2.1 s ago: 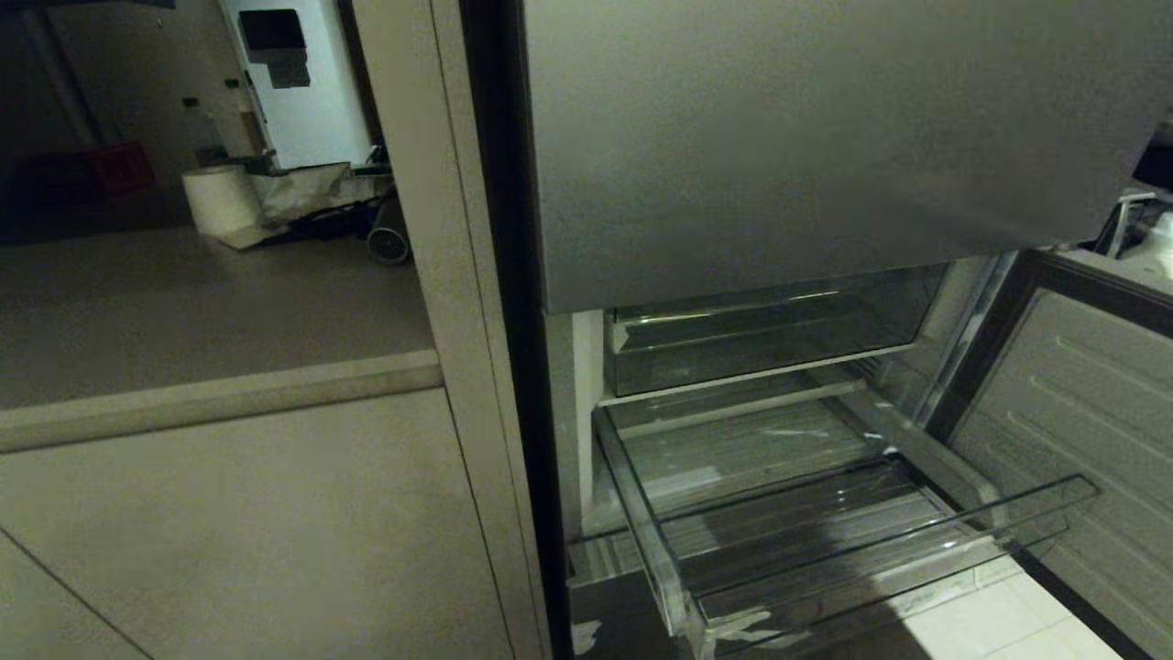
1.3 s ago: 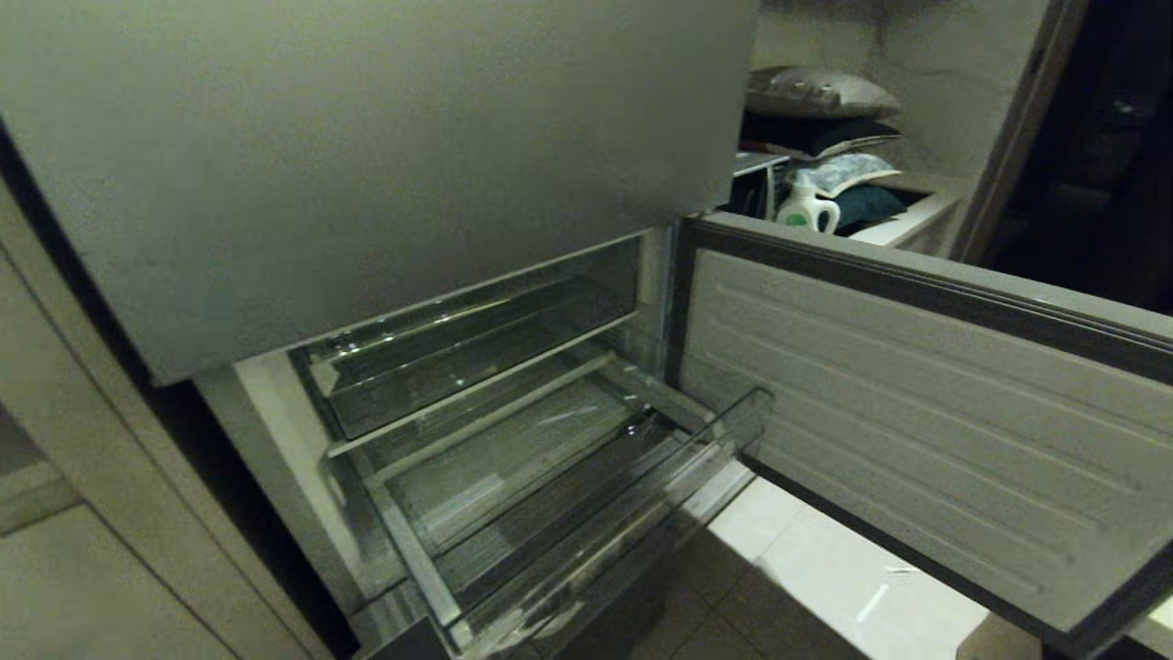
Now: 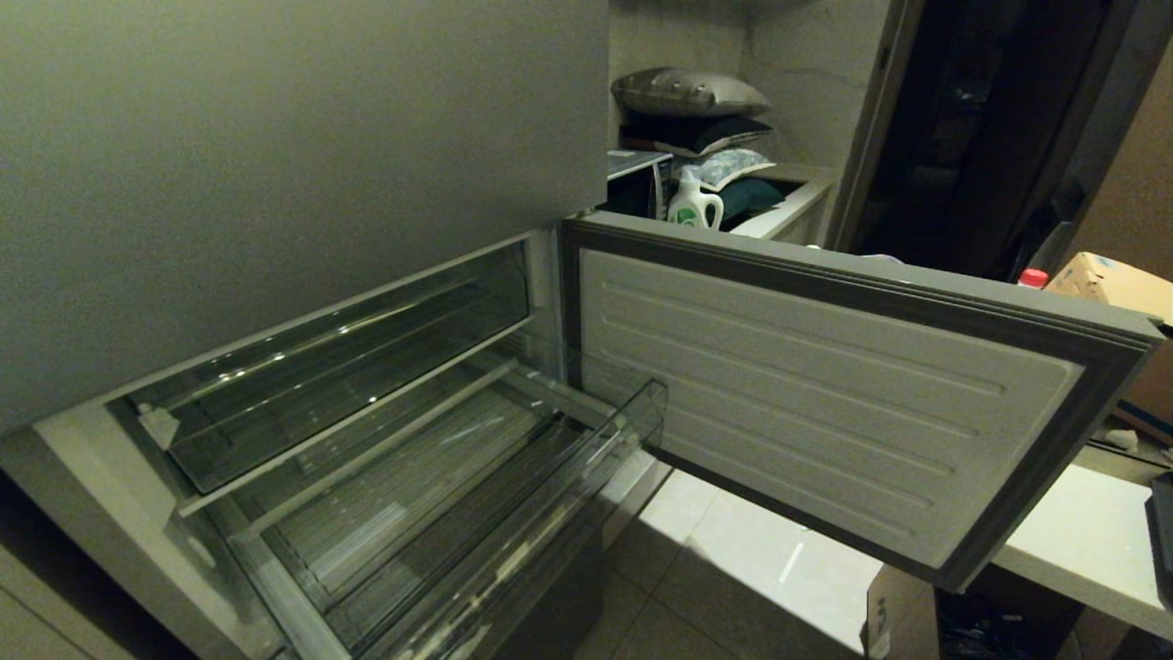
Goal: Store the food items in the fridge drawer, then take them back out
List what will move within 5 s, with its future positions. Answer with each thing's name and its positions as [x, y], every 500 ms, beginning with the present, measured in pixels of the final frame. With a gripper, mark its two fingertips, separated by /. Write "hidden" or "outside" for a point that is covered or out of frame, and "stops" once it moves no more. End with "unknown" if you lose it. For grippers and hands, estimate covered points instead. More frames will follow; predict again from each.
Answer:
robot's right gripper: outside outside outside outside outside outside outside [1138, 562]/[1141, 562] outside outside outside

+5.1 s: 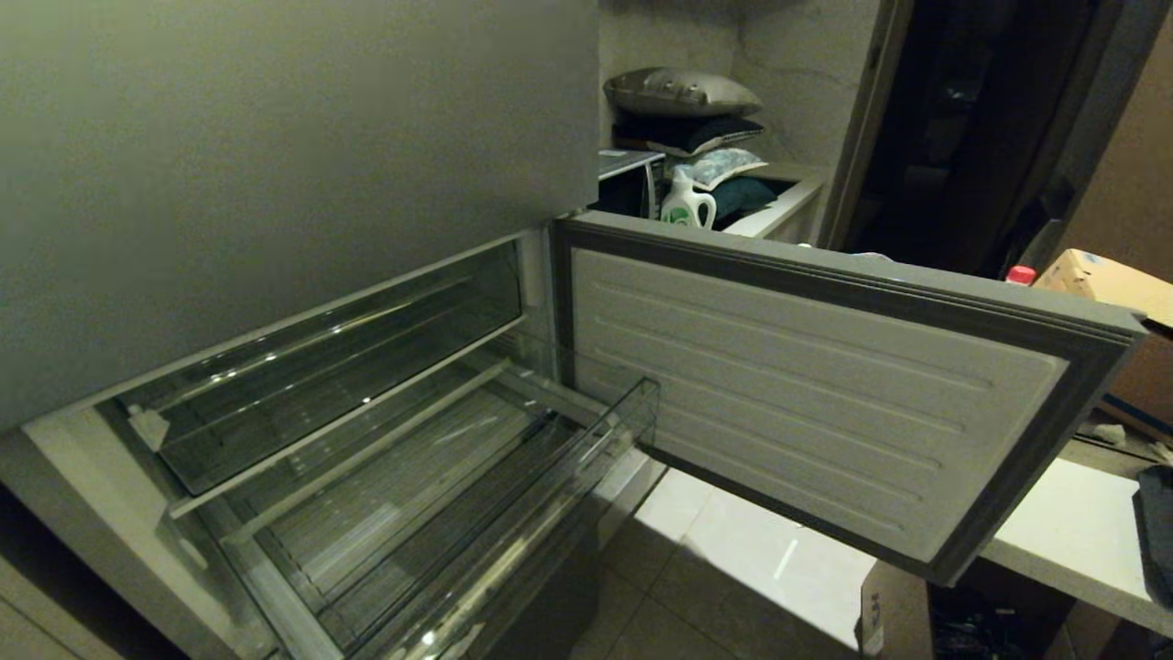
clear plastic fridge drawer: [427, 510] [571, 496] [699, 493] [751, 499] [751, 499] [750, 497] [743, 490] [736, 482] [717, 458] [698, 432] [692, 421]
silver fridge door with white lining: [817, 381] [969, 420] [1089, 455] [1122, 467] stops
robot's right gripper: outside outside outside outside [1049, 651]/[1051, 651] [954, 601]/[956, 600] [920, 563]/[921, 563] [879, 524]/[880, 524] [829, 459]/[830, 459] [775, 411]/[776, 411] [752, 389]/[753, 389]

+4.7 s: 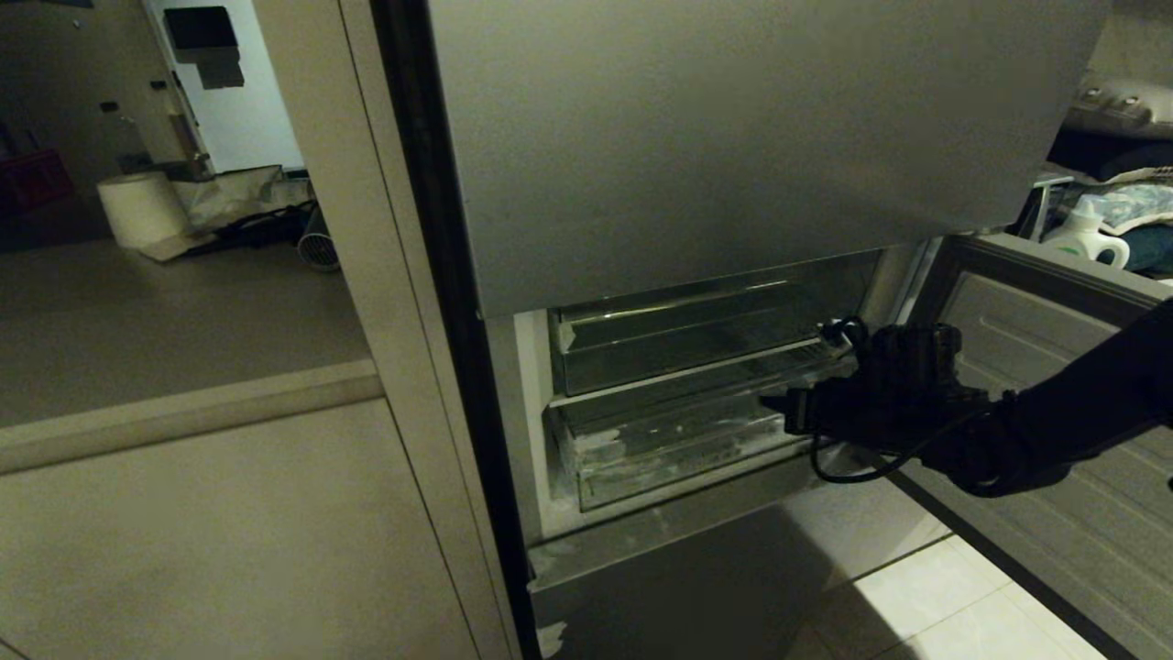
clear plastic fridge drawer: [693, 424] [692, 420] [691, 416] [691, 416] [691, 416] [691, 416] [691, 416] [691, 416] [690, 410] [685, 370] [681, 338]
silver fridge door with white lining: [1122, 467] [1122, 467] [1122, 467] [1122, 467] [1122, 467] [1122, 467] [1122, 467] [1122, 467] [1114, 461] [1069, 420] [1035, 384]
robot's right gripper: [764, 399]/[765, 399] [755, 393]/[757, 393] [856, 412]/[857, 412] outside outside outside stops

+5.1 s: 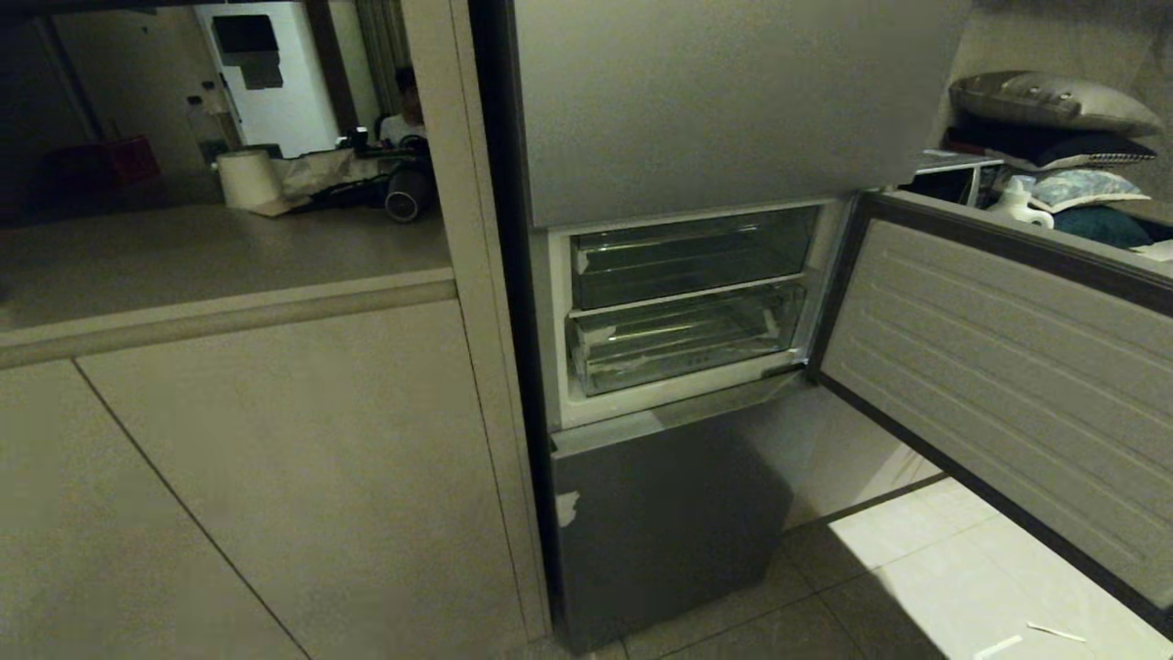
silver fridge door with white lining: [1030, 379] [1024, 376] [1024, 376] [1024, 376] [1024, 376] [1024, 376] [1023, 377] [1017, 384] [1007, 392] [998, 399] [991, 402]

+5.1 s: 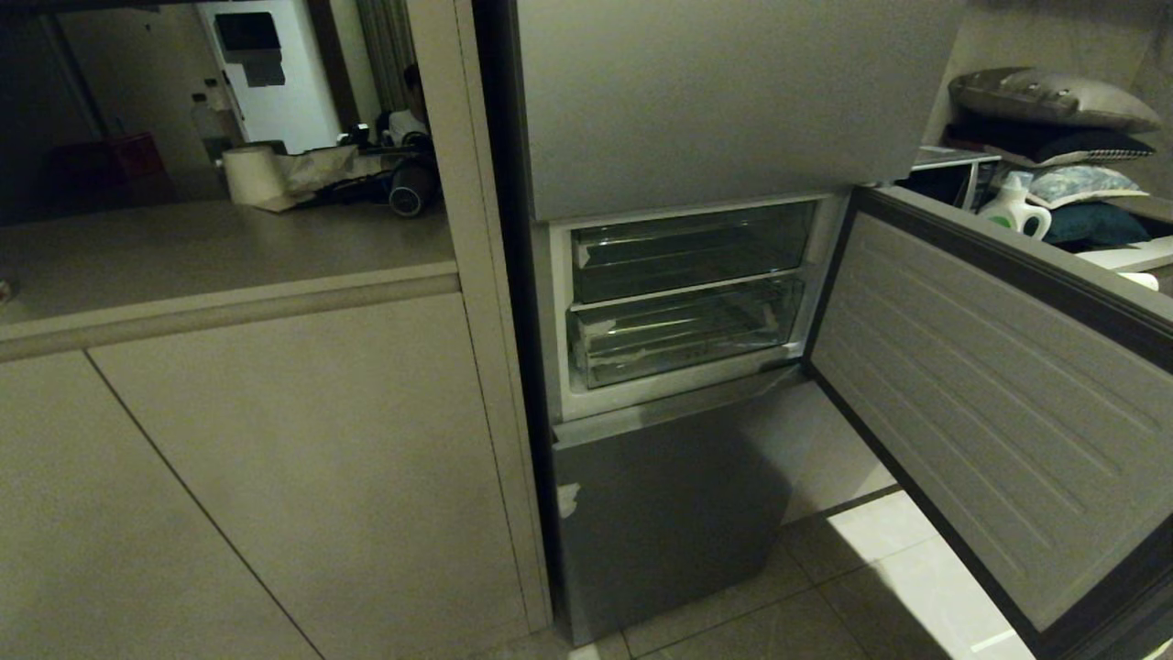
silver fridge door with white lining: [990, 403] [979, 407] [960, 412] [880, 384] [800, 356] [725, 329] [716, 321] [709, 313] stops
robot's right gripper: outside outside [1140, 404]/[1141, 406] [972, 387]/[973, 388] [804, 339]/[806, 339] [688, 267]/[689, 267] [676, 289]/[677, 289] [808, 249]/[809, 250] outside outside outside

